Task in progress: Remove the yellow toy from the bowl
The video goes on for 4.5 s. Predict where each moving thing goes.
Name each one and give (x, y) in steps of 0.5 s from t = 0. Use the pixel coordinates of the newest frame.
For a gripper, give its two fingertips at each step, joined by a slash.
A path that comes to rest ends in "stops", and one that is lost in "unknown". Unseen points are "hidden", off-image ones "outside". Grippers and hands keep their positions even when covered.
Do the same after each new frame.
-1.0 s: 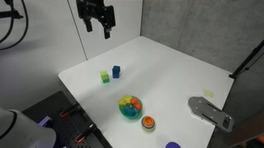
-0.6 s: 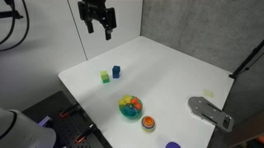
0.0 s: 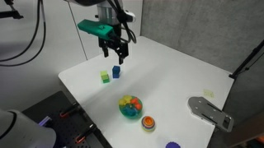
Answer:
gripper: (120, 64)/(107, 57) (125, 84)/(114, 76) (126, 96)/(117, 88) (125, 102)/(117, 95) (126, 105)/(120, 100) (127, 105)/(123, 102) (127, 95)/(124, 92) (124, 85)/(119, 81) (129, 74)/(120, 70) (131, 61)/(120, 57)

